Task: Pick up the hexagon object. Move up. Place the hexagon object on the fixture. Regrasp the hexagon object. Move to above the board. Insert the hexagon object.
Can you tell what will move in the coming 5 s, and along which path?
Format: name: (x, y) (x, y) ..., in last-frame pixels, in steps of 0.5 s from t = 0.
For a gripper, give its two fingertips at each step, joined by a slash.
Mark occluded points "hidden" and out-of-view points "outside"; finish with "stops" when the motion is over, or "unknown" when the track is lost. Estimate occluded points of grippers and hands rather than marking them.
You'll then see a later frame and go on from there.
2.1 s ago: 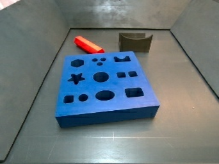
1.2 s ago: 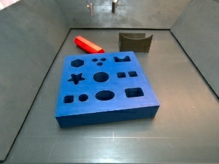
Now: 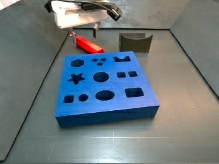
red hexagonal peg: (89, 46) (89, 46) (88, 46) (87, 45) (86, 44) (86, 35) (85, 23) (84, 11) (84, 1) (87, 2) (95, 2)
gripper: (94, 38)/(77, 43) (93, 42)/(76, 47) (87, 45)/(79, 47) (86, 45)/(78, 47) (85, 44)/(77, 46) (84, 34)/(76, 36) (84, 25)/(75, 27) (82, 14)/(73, 15) (82, 2)/(72, 3) (92, 1)/(81, 1) (101, 0)/(90, 1)

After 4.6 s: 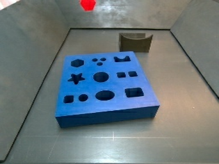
red hexagonal peg: (87, 2) (97, 1) (106, 1) (114, 0) (118, 1) (125, 1) (131, 1) (136, 2) (139, 11) (137, 26) (136, 33)
gripper: (94, 0)/(83, 1) (103, 0)/(93, 1) (112, 1)/(102, 2) (119, 1)/(108, 2) (125, 2)/(115, 1) (132, 2)/(122, 2) (138, 2)/(128, 2) (141, 5)/(131, 5) (140, 23)/(130, 23) (139, 38)/(131, 38) (146, 33)/(127, 33)

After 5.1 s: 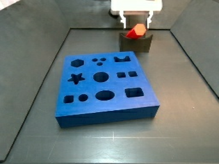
gripper: (147, 29)/(127, 29) (150, 15)/(129, 15) (157, 4)/(133, 3) outside outside outside outside outside outside (154, 8)/(129, 7) (150, 24)/(128, 24)

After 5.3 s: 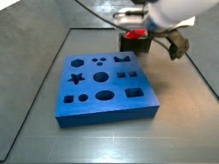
red hexagonal peg: (136, 33) (149, 23) (161, 9) (163, 1) (162, 0) (162, 1) (162, 1) (151, 2) (128, 4) (107, 8) (105, 9)
gripper: (149, 33)/(128, 33) (155, 24)/(144, 24) (172, 4)/(160, 4) outside outside outside outside outside outside outside outside

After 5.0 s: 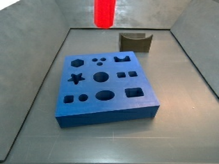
red hexagonal peg: (105, 9) (102, 14) (89, 20) (80, 27) (76, 33) (73, 38) (72, 39) (71, 38) (70, 38) (74, 43) (80, 46)
blue board with shaped holes: (105, 89) (105, 89) (105, 89) (105, 89) (105, 89) (105, 89) (105, 89) (105, 89) (105, 90) (108, 92) (108, 90)
gripper: outside outside (98, 4)/(82, 1) (88, 18)/(72, 16) (84, 28)/(70, 25) (81, 30)/(67, 27) (85, 27)/(73, 23) (81, 29)/(70, 25) (75, 31)/(64, 26) (79, 35)/(66, 32) (89, 41)/(77, 38)

